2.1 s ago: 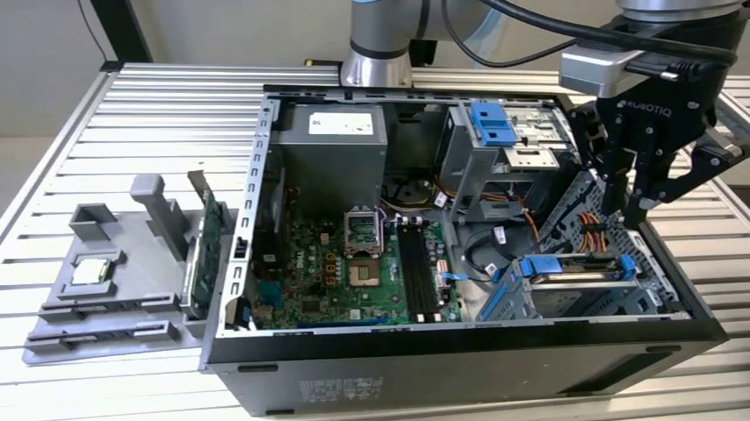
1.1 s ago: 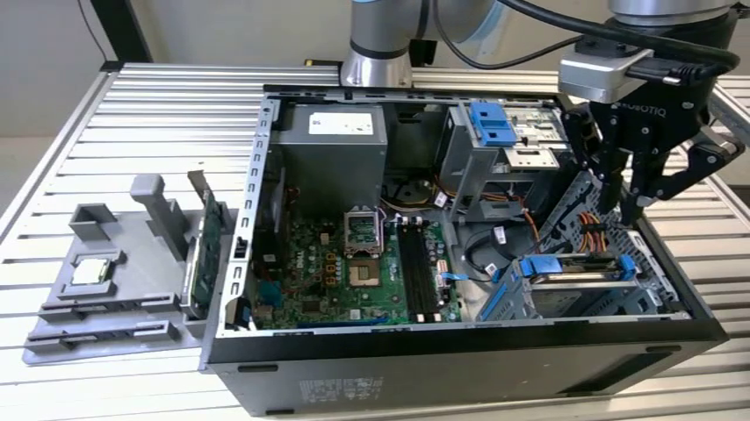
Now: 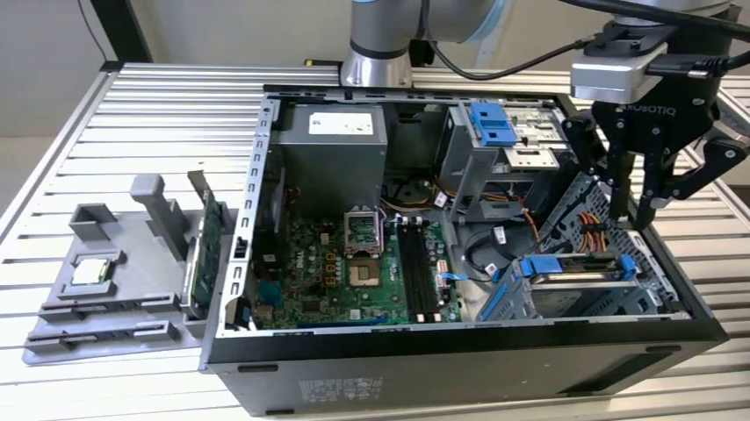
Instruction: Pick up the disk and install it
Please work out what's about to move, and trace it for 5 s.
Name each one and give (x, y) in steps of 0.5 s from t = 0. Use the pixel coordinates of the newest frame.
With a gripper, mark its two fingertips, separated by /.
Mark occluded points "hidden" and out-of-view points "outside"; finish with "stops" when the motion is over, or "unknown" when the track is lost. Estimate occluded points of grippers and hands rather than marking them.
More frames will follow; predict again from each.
gripper: (588, 193)/(690, 223) (593, 199)/(700, 224) (593, 201)/(702, 223) (590, 203)/(697, 222) (582, 203)/(685, 221) (578, 198)/(678, 216) (576, 196)/(674, 212) stops

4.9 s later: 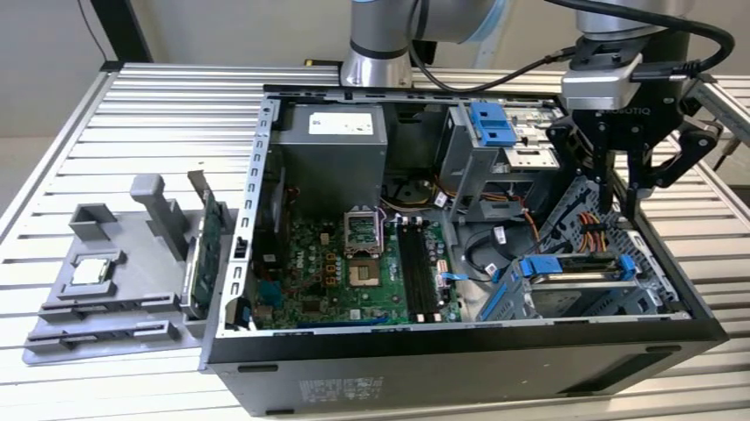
gripper: (577, 193)/(674, 208) (577, 192)/(674, 207) (577, 192)/(674, 207) (621, 210)/(621, 210) (621, 210)/(621, 210) (621, 210)/(621, 210) (620, 209)/(620, 209) (617, 205)/(617, 205) (617, 207)/(617, 207) (614, 209)/(614, 209) (603, 213)/(603, 213)

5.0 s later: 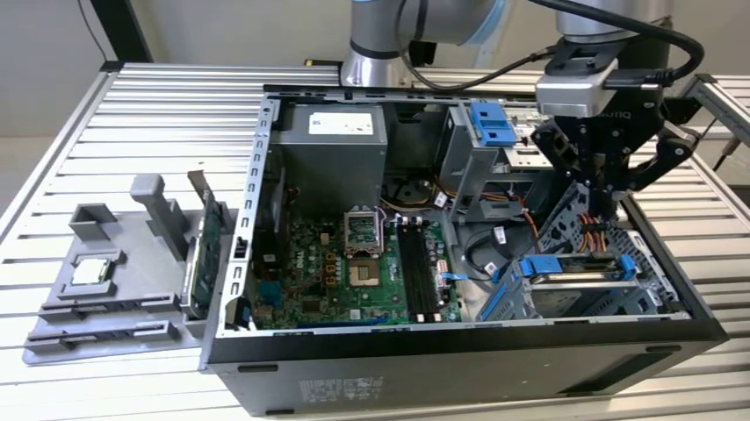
gripper: (603, 213)/(603, 213) (590, 219)/(590, 219) (580, 222)/(580, 222) (577, 223)/(577, 223) (574, 224)/(574, 224) (571, 226)/(571, 226) (569, 225)/(569, 225) (562, 221)/(562, 221) (564, 221)/(564, 221) (569, 224)/(569, 224) (574, 232)/(574, 232)

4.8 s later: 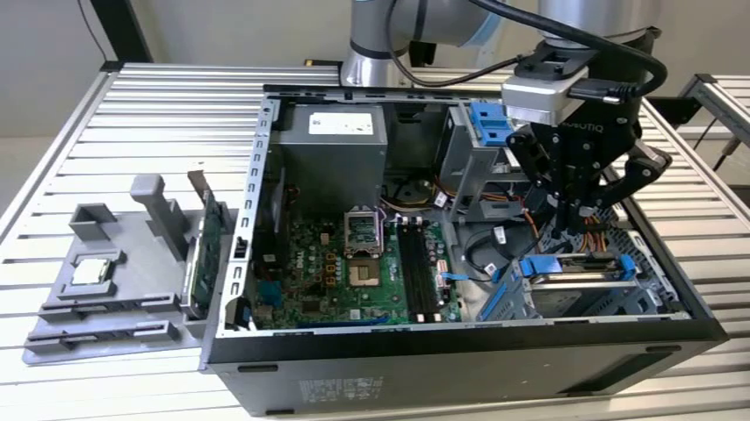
gripper: (572, 228)/(572, 228) (575, 234)/(575, 234) (577, 238)/(577, 238) (581, 242)/(581, 242) (582, 243)/(582, 243) (576, 241)/(576, 241) (568, 236)/(568, 236) (571, 239)/(571, 239) (574, 244)/(574, 244) stops

